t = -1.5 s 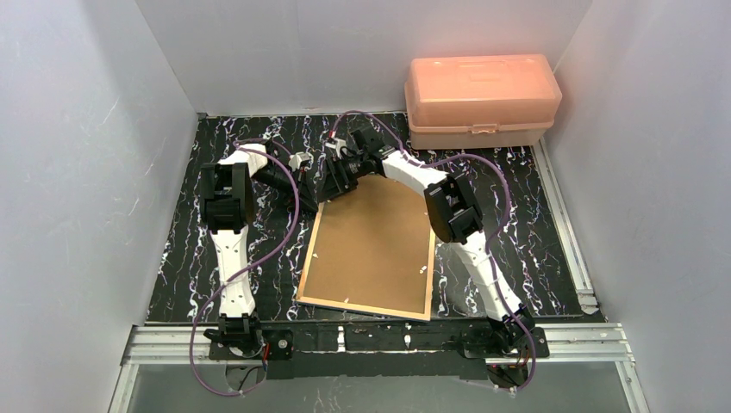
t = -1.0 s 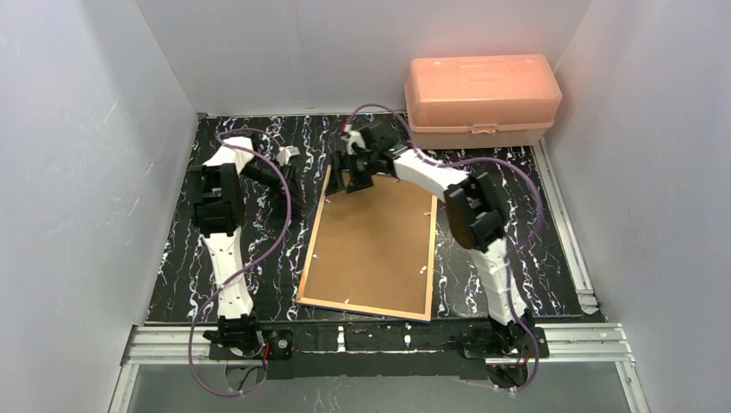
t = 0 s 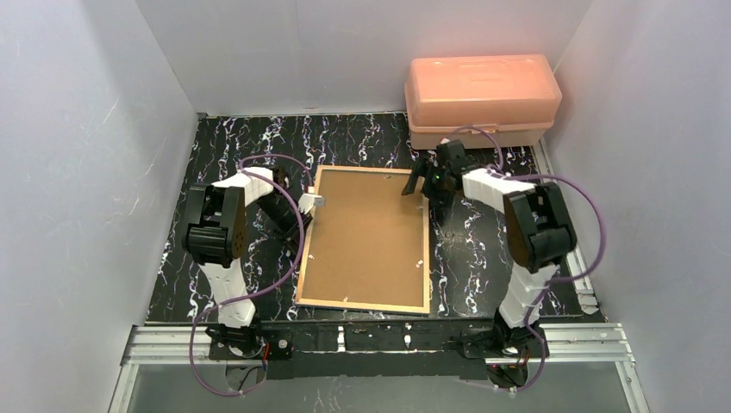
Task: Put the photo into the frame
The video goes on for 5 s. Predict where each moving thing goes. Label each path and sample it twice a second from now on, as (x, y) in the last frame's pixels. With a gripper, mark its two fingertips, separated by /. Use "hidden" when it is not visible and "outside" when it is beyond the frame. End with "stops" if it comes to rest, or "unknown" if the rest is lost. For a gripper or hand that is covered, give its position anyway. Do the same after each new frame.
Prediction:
blue wooden picture frame with photo: (367, 236) (354, 231) (341, 227) (336, 225) (348, 226) (373, 233) (389, 238) stops
robot's left gripper: (300, 258)/(301, 258) (297, 266)/(299, 267) (277, 174)/(281, 175) (269, 181)/(273, 180) (276, 197)/(276, 197) (302, 240)/(303, 240) (302, 217)/(306, 215) (315, 224)/(316, 223) (304, 220)/(308, 217) (310, 220)/(311, 220) (311, 221)/(311, 221)
robot's right gripper: (402, 193)/(427, 203) (338, 163)/(363, 166) (387, 194)/(414, 201) (389, 251)/(410, 265) (398, 239)/(420, 253) (421, 213)/(449, 224) (350, 193)/(374, 199) (318, 202)/(338, 207) (314, 200)/(333, 205) (312, 200)/(330, 206) (308, 204)/(325, 209)

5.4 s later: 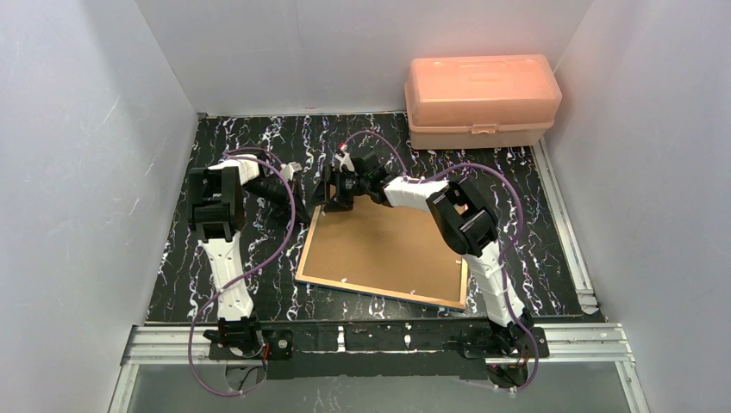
robot's left gripper: (311, 221)/(311, 221) (314, 223)/(314, 223) (314, 223)/(314, 223) (314, 225)/(315, 225) (315, 226)/(317, 224) (316, 229)/(317, 229) (317, 230)/(317, 230) (313, 221)/(316, 219) (277, 190)/(292, 186) (257, 185)/(279, 182) (247, 172)/(272, 174)
robot's right gripper: (307, 204)/(323, 209) (306, 207)/(320, 212) (310, 202)/(325, 206) (311, 207)/(327, 208) (309, 212)/(324, 213) (310, 212)/(324, 213) (311, 215)/(324, 217) (329, 223)/(349, 212) (368, 295)/(381, 273) (370, 303)/(377, 288) (371, 295)/(373, 290)

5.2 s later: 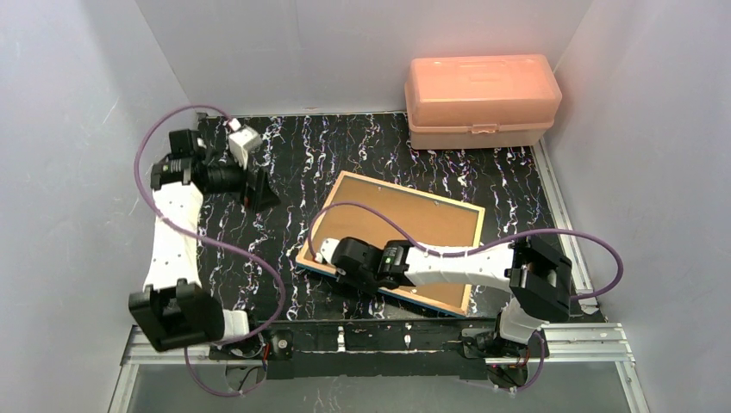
blue wooden picture frame with photo: (396, 238) (390, 229) (386, 225) stops
robot's left gripper: (262, 185)/(282, 199) (283, 217)/(287, 253) (306, 212)/(302, 241) (308, 213)/(306, 223) (307, 203)/(306, 211) (306, 226)/(304, 243) (306, 229)/(303, 252) (305, 226)/(303, 249) (303, 223)/(303, 248) (302, 235)/(301, 262) (311, 230)/(308, 255)
robot's right gripper: (362, 283)/(365, 278) (348, 261)/(351, 256) (342, 250)/(344, 245) (334, 242)/(348, 219) (349, 241)/(364, 206) (370, 280)/(384, 249) (352, 279)/(362, 258) (354, 282)/(361, 269) (357, 281)/(361, 273) (360, 278)/(362, 274) (358, 274)/(360, 271)

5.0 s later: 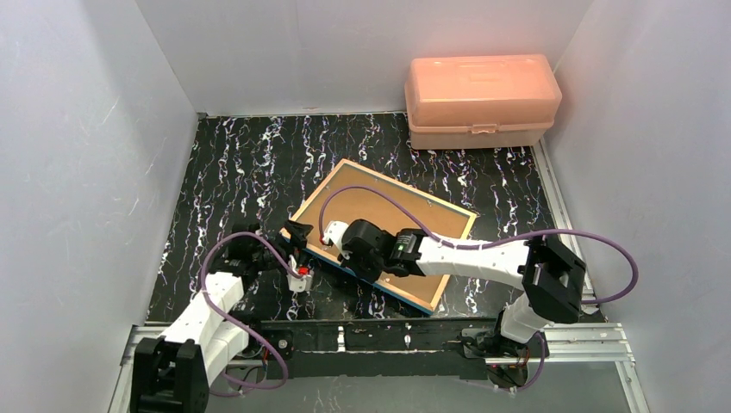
blue wooden picture frame with photo: (383, 229) (379, 230) (379, 226) (374, 219) (367, 215) (357, 187) (378, 167) (400, 147) (411, 141) (434, 146) (433, 163)
robot's left gripper: (312, 229)/(308, 254) (318, 226)/(315, 238) (315, 221)/(314, 226) (311, 211)/(310, 216) (308, 209)/(308, 215) (299, 173)/(309, 210) (237, 111)/(268, 132) (252, 140)/(278, 152) (259, 148)/(282, 157) (264, 151)/(285, 157) (267, 154)/(287, 159)
robot's right gripper: (358, 274)/(360, 271) (354, 271)/(356, 268) (344, 260)/(360, 228) (351, 264)/(363, 229) (356, 240)/(359, 231) (351, 205)/(355, 196) (354, 158)/(360, 152) (393, 111)/(400, 111) (398, 108)/(404, 109) (428, 107)/(434, 109) (448, 117)/(452, 121)

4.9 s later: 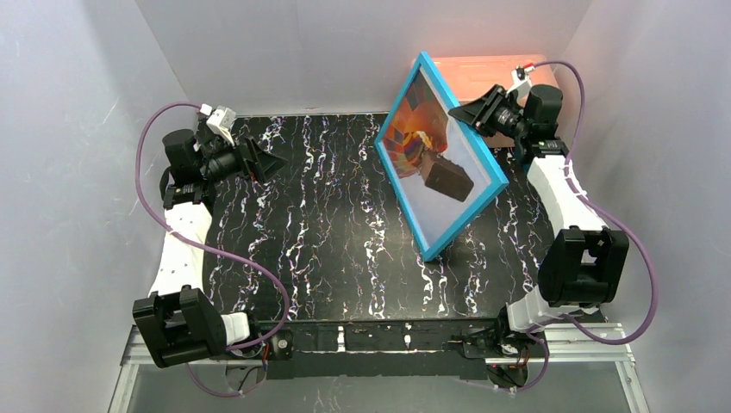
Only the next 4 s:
blue wooden picture frame with photo: (439, 157) (392, 204) (367, 224) stops
robot's left gripper: (268, 154)/(287, 159) (270, 163)/(289, 169) (273, 184)/(292, 190) (271, 188)/(290, 193) (261, 186)/(282, 186) (251, 203)/(275, 195) (259, 215)/(285, 213) (259, 206)/(286, 208) (258, 207)/(286, 209)
robot's right gripper: (448, 118)/(452, 122) (426, 194)/(430, 199) (407, 213)/(412, 217) (401, 197)/(416, 210) (419, 197)/(444, 208) (467, 200)/(500, 204) (490, 204)/(522, 212) (482, 208)/(513, 213) (481, 204)/(512, 209)

